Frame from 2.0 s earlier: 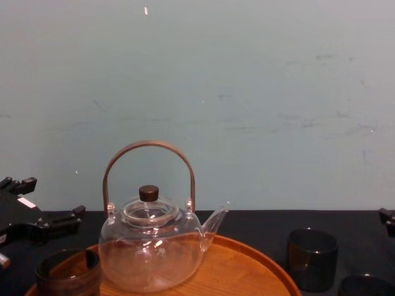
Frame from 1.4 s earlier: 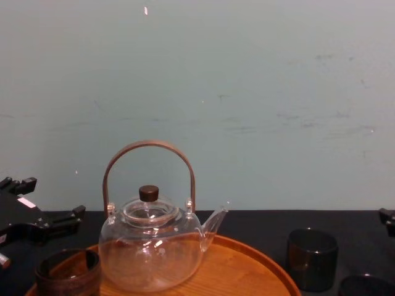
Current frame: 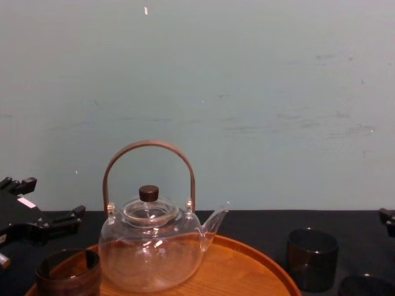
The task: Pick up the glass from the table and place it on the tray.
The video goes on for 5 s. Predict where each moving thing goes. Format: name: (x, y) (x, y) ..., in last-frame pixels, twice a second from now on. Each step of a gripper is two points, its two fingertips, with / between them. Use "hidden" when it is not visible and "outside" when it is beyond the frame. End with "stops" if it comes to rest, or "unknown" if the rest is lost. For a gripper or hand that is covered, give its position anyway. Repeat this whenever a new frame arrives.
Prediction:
right gripper: (381, 215)/(394, 196) (385, 224)/(394, 204) outside outside outside outside outside outside outside (360, 295)/(388, 288) (357, 295)/(383, 286)

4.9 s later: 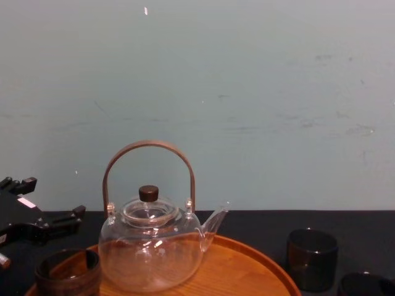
dark tinted glass: (367, 292) (368, 291) (362, 289) (329, 280) (296, 271) (263, 269) (236, 291) (228, 294) stops
right gripper: (357, 295)/(383, 287) (357, 295)/(382, 285) (350, 294)/(375, 281) (314, 286)/(342, 266) (278, 278)/(309, 250) (243, 276)/(275, 245) (216, 295)/(244, 276) (210, 295)/(238, 295) (210, 295)/(238, 295) (214, 295)/(243, 295) (219, 295)/(247, 295)

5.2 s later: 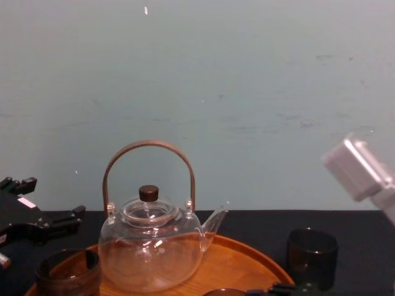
right gripper: (221, 295)/(249, 295) (268, 295)/(297, 287) (311, 283)/(342, 268) (353, 267)/(386, 247) (344, 263)/(382, 243) (323, 258)/(363, 239) (306, 258)/(345, 239) (293, 257)/(330, 239) (287, 258)/(322, 240) (285, 259)/(317, 241) (285, 258)/(315, 242)

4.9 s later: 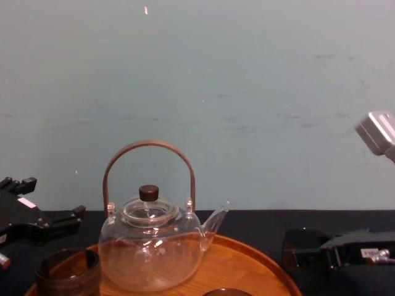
dark tinted glass: (307, 259) (307, 259) (311, 237) (295, 200) (268, 208) (250, 236) (246, 256) (248, 267) (249, 269) stops
right gripper: (285, 258)/(315, 242) (285, 258)/(315, 242) (295, 235)/(326, 220) (278, 198)/(310, 181) (250, 208)/(282, 187) (230, 237)/(264, 213) (227, 258)/(259, 233) (229, 270)/(260, 245) (230, 273)/(262, 247) (230, 275)/(264, 247) (238, 272)/(272, 245)

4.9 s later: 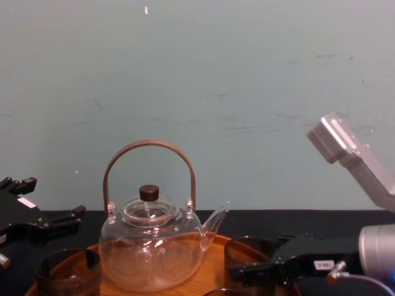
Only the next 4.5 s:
right gripper: (231, 274)/(265, 246) (266, 266)/(300, 240) (312, 250)/(346, 225) (350, 230)/(385, 208) (357, 223)/(394, 203) (359, 226)/(394, 207) stops

